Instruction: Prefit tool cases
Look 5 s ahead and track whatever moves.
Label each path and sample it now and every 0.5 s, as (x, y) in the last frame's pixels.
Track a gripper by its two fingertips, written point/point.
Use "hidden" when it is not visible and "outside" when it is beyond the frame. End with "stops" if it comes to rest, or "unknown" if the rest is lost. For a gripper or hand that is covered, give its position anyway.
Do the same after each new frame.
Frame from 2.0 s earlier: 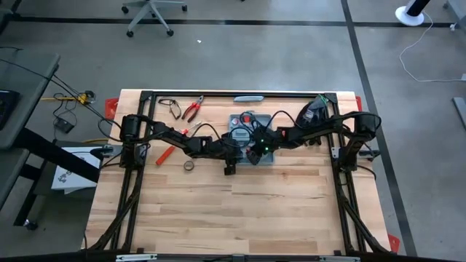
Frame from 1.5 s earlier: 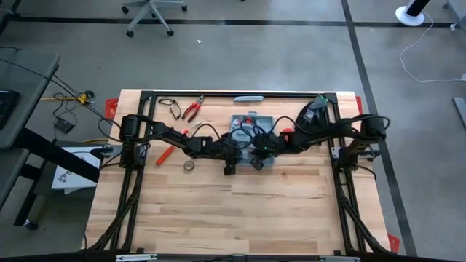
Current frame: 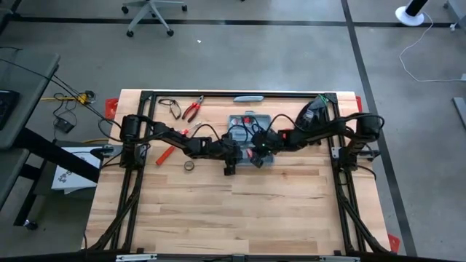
robot's left gripper: (241, 154)/(242, 159) (242, 152)/(243, 158) (243, 146)/(243, 151) (245, 145)/(245, 150) (240, 144)/(239, 150) (242, 155)/(240, 161) (245, 151)/(244, 157) (245, 151)/(244, 157) (244, 149)/(243, 154) (247, 152)/(245, 157) (245, 152)/(245, 152)

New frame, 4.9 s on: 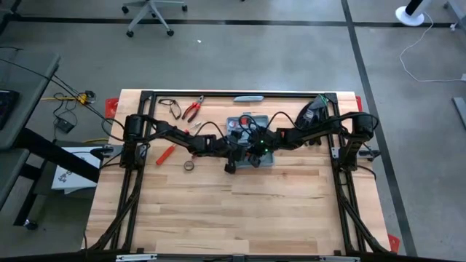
grey plastic tool case: (249, 140) (245, 140) (247, 140) (249, 140) (250, 140) (251, 140) (252, 140) (252, 143) (251, 155) (248, 165) (248, 163)
hex key set in red holder: (244, 122) (242, 120) (244, 120) (246, 120) (247, 120) (247, 120) (248, 120) (245, 124) (239, 136) (236, 145) (235, 144)
robot's left gripper: (245, 152)/(245, 153) (240, 149)/(240, 150) (225, 141)/(225, 141) (208, 149)/(208, 150) (208, 152)/(209, 156) (212, 145)/(213, 149) (231, 130)/(233, 134) (235, 131)/(236, 135) (238, 153)/(238, 158) (236, 143)/(237, 148) (233, 144)/(234, 149)
robot's right gripper: (247, 152)/(247, 152) (247, 151)/(247, 151) (251, 150)/(251, 150) (252, 151)/(252, 151) (252, 151)/(252, 151) (255, 146)/(255, 146) (260, 135)/(260, 135) (258, 132)/(258, 132) (254, 152)/(254, 152) (250, 152)/(250, 152) (245, 142)/(245, 142)

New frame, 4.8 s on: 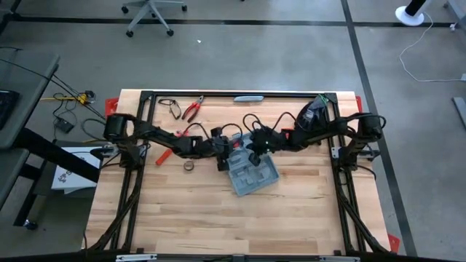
robot's left gripper: (234, 144)/(235, 149) (234, 144)/(235, 148) (233, 140)/(234, 144) (233, 140)/(234, 145) (234, 140)/(235, 144) (227, 138)/(228, 142) (227, 139)/(229, 143) (231, 139)/(232, 143) (234, 140)/(236, 143) stops
robot's right gripper: (246, 147)/(246, 147) (246, 136)/(246, 136) (245, 139)/(245, 139) (245, 139)/(245, 139) (247, 135)/(247, 135) (244, 138)/(246, 136) (245, 137)/(247, 134) (248, 137)/(250, 133) (252, 140)/(254, 137) (247, 141)/(249, 138) (246, 145)/(247, 142)

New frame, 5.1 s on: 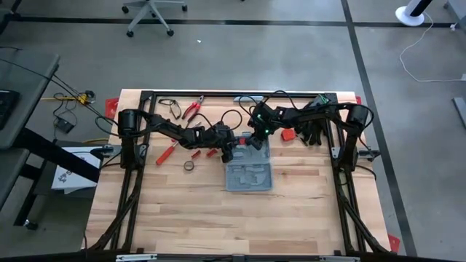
grey plastic tool case: (248, 162) (247, 163) (248, 160) (248, 164) (248, 167) (251, 167) (251, 167) (251, 167) (258, 178) (260, 181) (260, 182)
hex key set in red holder: (242, 141) (241, 141) (237, 143) (237, 146) (236, 147) (242, 137) (247, 134) stops
robot's left gripper: (235, 140)/(236, 144) (235, 139)/(237, 143) (235, 139)/(236, 143) (238, 142)/(239, 146) (239, 142)/(240, 146) (242, 134)/(243, 138) (234, 123)/(236, 127) (232, 126)/(234, 130) (237, 142)/(238, 146) stops
robot's right gripper: (246, 146)/(247, 143) (242, 147)/(242, 144) (242, 147)/(243, 144) (242, 145)/(243, 142) (237, 144)/(238, 141) (234, 136)/(235, 133) (238, 118)/(241, 115) (246, 127)/(248, 124) (248, 127)/(251, 124) (245, 133)/(246, 131) (245, 133)/(245, 133)

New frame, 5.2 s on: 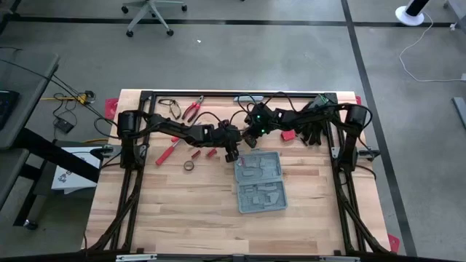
robot's left gripper: (240, 138)/(241, 143) (243, 131)/(245, 135) (246, 132)/(247, 136) (243, 129)/(245, 132) (240, 129)/(242, 133) (243, 127)/(245, 131) (244, 127)/(245, 131) (240, 125)/(241, 129) (236, 126)/(238, 130) (240, 127)/(242, 131) (242, 128)/(243, 132)

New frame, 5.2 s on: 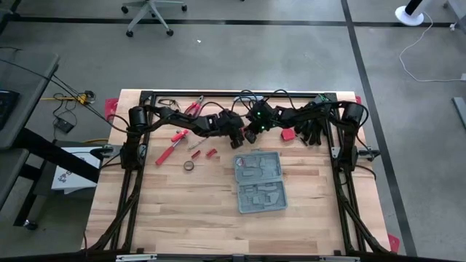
robot's left gripper: (240, 125)/(242, 129) (238, 121)/(240, 124) (241, 123)/(243, 126) (236, 122)/(238, 126) (237, 120)/(239, 124) (240, 124)/(242, 127) (237, 120)/(239, 123) (238, 127)/(240, 130) (236, 127)/(238, 130) (237, 130)/(239, 134) (224, 147)/(225, 152)
robot's right gripper: (245, 131)/(245, 131) (246, 132)/(246, 132) (246, 132)/(246, 132) (246, 132)/(246, 132) (246, 132)/(246, 132) (246, 132)/(246, 132) (246, 132)/(246, 132) (246, 132)/(246, 132) (247, 127)/(247, 127) (247, 120)/(247, 120) (252, 149)/(252, 149)

